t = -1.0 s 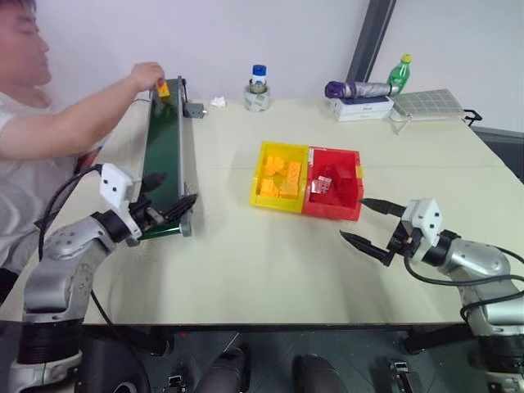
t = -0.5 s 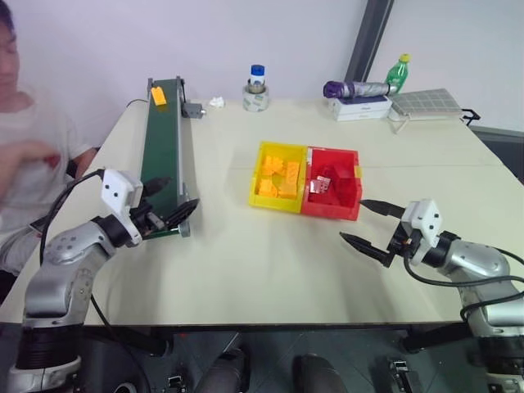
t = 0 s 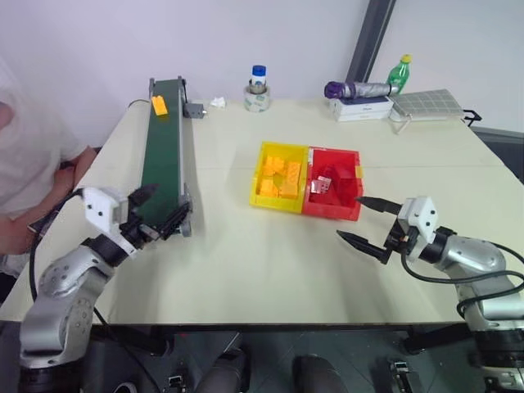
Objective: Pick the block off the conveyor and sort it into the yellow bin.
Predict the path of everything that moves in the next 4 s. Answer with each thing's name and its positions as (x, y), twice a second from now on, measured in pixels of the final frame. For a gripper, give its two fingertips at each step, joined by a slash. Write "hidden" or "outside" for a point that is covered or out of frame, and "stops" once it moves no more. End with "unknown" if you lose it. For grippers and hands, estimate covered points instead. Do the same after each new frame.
yellow-orange toy block: (159, 105) (161, 116) (159, 127) (158, 139) (156, 152) (173, 159) (196, 163) (253, 162) (288, 170)
left gripper: (157, 184)/(189, 202) (127, 204)/(169, 203) (134, 197)/(176, 197) (137, 192)/(175, 192) (137, 152)/(173, 151) (160, 152)/(187, 150) (187, 157)/(207, 156) (243, 143)/(266, 142) (273, 133)/(305, 133)

